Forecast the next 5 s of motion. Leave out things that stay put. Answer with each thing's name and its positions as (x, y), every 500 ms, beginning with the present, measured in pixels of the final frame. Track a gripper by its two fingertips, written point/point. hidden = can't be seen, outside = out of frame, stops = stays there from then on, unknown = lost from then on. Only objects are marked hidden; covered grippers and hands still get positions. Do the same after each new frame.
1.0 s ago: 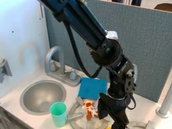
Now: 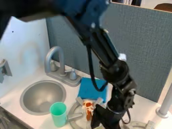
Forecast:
yellow toy food: hidden hidden hidden hidden (116, 124) (126, 126) (141, 128) (141, 128) hidden hidden (141, 128)
black robot gripper: (93, 128)/(108, 128) (91, 128)/(107, 128) (88, 128)/(103, 128) (94, 128)/(102, 128) (102, 126)/(110, 128) (116, 127)/(125, 128) (134, 128)/(142, 128) (133, 128)/(142, 128) (122, 128)/(140, 128) (120, 124)/(137, 127) (93, 100)/(109, 111)

